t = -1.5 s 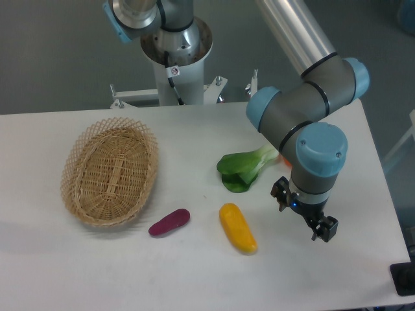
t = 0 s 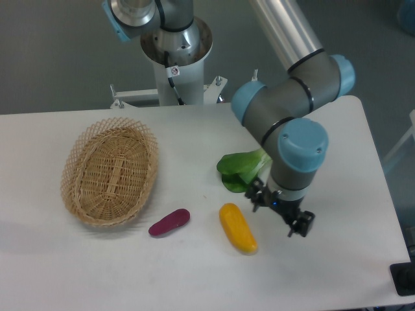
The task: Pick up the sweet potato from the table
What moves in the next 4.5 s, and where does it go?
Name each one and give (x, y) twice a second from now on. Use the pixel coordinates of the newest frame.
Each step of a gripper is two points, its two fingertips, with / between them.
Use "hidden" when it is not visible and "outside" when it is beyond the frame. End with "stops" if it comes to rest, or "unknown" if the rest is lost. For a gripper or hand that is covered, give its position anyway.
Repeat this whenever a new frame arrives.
purple sweet potato: (169, 223) (169, 223) (169, 223) (169, 223) (169, 223) (171, 226) (180, 231) (198, 236) (235, 232) (278, 229)
gripper: (292, 231)/(259, 209) (248, 235)/(217, 212) (213, 231)/(187, 207) (197, 229)/(173, 205) (186, 234)/(163, 210) (174, 230)/(166, 222) (173, 230)/(173, 230) (199, 238)/(199, 238) (238, 233)/(237, 232) (280, 229)/(279, 228)

